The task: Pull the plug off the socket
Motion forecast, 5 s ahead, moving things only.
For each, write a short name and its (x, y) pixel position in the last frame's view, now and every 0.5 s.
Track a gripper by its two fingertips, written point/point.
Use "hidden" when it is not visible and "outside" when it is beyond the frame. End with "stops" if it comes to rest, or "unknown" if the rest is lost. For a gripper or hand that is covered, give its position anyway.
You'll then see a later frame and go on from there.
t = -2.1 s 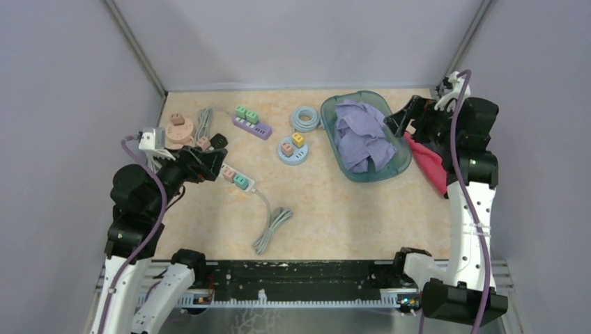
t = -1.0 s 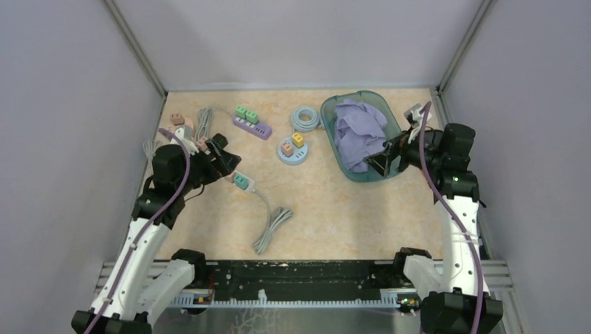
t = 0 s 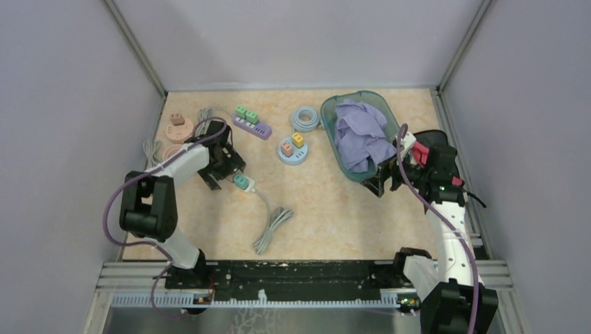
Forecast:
white power strip: (234, 175) (231, 177) (238, 168) (269, 163) (309, 190) (326, 216) stops
teal plug: (241, 182) (236, 184) (239, 178) (260, 172) (290, 187) (308, 210) stops
bundled grey power cord: (272, 229) (272, 233) (270, 235) (261, 228) (252, 221) (248, 220) (251, 218) (251, 218) hidden hidden (251, 218)
robot's left gripper: (221, 187)/(240, 172) (228, 184)/(238, 176) (235, 172)/(246, 166) (276, 147)/(285, 157) (315, 188)/(312, 202) (327, 213)/(323, 227) (333, 194)/(332, 221) (300, 201)/(309, 228) (293, 207)/(303, 232) (289, 203)/(300, 228) (295, 207)/(302, 233)
robot's right gripper: (360, 180)/(377, 165) (360, 181)/(377, 165) (360, 182)/(376, 165) (360, 182)/(376, 166) (372, 172)/(394, 160) (380, 167)/(404, 158) (373, 171)/(394, 158) (359, 201)/(367, 177) (337, 224)/(335, 204) (325, 218)/(326, 200) (325, 215)/(325, 209)

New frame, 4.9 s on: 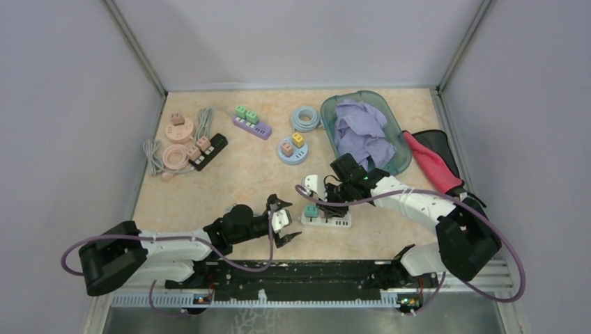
white power strip: (326, 220) (330, 222) (333, 226) (332, 230) stops
teal plug: (311, 211) (315, 216) (319, 221) stops
robot's left gripper: (293, 206)/(302, 232) (305, 208)/(310, 234) (311, 208)/(316, 232) (310, 204)/(317, 228) (304, 201)/(313, 224) (311, 207)/(317, 228) (316, 220)/(319, 232) (319, 220)/(321, 227) stops
robot's right gripper: (325, 215)/(325, 209) (331, 219)/(330, 212) (333, 223)/(331, 217) stops

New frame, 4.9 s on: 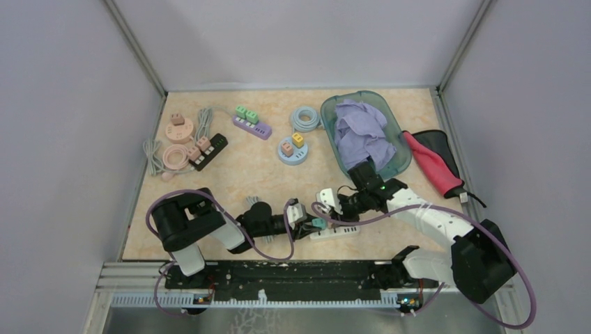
pink plug: hidden hidden (336, 214) (352, 194) (344, 190) (315, 168) stops
robot's left gripper: (319, 220)/(321, 227) (319, 220)/(321, 227) (320, 219)/(322, 226) (318, 215)/(322, 230) (311, 200)/(319, 220) (287, 204)/(298, 221) (282, 209)/(294, 224) (283, 208)/(297, 225) (289, 207)/(300, 225) (288, 207)/(299, 226) (289, 202)/(301, 225)
robot's right gripper: (331, 225)/(329, 219) (330, 224)/(329, 217) (335, 214)/(334, 207) (349, 194)/(351, 187) (341, 194)/(343, 188) (308, 161)/(311, 157) (306, 165)/(310, 161) (305, 165)/(313, 157) (304, 160)/(310, 150) (328, 170)/(333, 157) (340, 192)/(343, 175)

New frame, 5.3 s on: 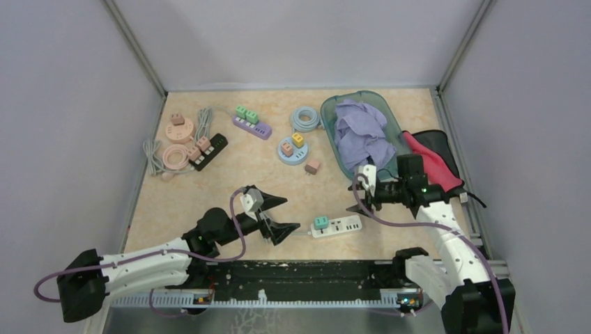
robot's left gripper: (288, 200)/(300, 223) (287, 200)/(300, 223) (288, 200)/(301, 223) (292, 202)/(304, 226) (299, 206)/(308, 232) (315, 209)/(320, 231) (320, 214)/(324, 229) (322, 218)/(324, 225) (322, 218)/(323, 225) (317, 217)/(320, 225) (315, 220)/(316, 227)
robot's right gripper: (346, 208)/(348, 189) (352, 232)/(350, 209) (349, 238)/(346, 217) (347, 233)/(345, 215) (346, 231)/(344, 217) (346, 230)/(344, 217) (346, 230)/(344, 217) (346, 230)/(344, 217) (345, 230)/(343, 217) stops

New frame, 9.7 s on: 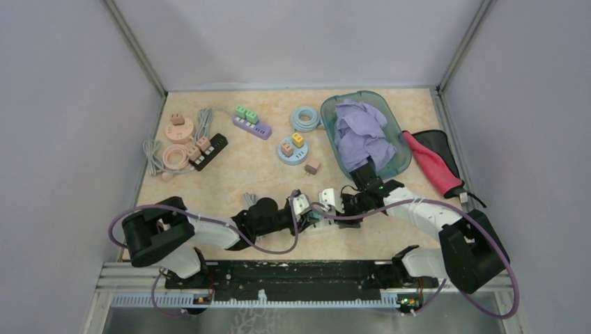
white power strip: (328, 222) (330, 222) (331, 222) (331, 222) (331, 221) (331, 221) (331, 221) (331, 221) (336, 219) (373, 206) (407, 205)
teal plug: (314, 216) (315, 213) (309, 204) (297, 186) (293, 178) stops
bundled grey power cord: (255, 218) (256, 218) (257, 218) (260, 219) (260, 220) (260, 220) (260, 220) (260, 220) (263, 218) (293, 208) (334, 191)
robot's left gripper: (315, 211)/(318, 217) (322, 209)/(324, 216) (311, 200)/(315, 206) (290, 179)/(295, 181) (292, 173)/(298, 173) (284, 168)/(297, 170) (264, 165)/(281, 172) (252, 168)/(269, 177) (234, 161)/(256, 174) (231, 167)/(253, 180) (231, 167)/(253, 180)
robot's right gripper: (340, 225)/(338, 212) (337, 231)/(335, 209) (337, 231)/(335, 208) (339, 224)/(339, 201) (340, 223)/(340, 200) (340, 223)/(340, 200) (338, 227)/(336, 203) (332, 236)/(328, 213) (330, 227)/(329, 214) (370, 212)/(371, 198) (407, 209)/(410, 197)

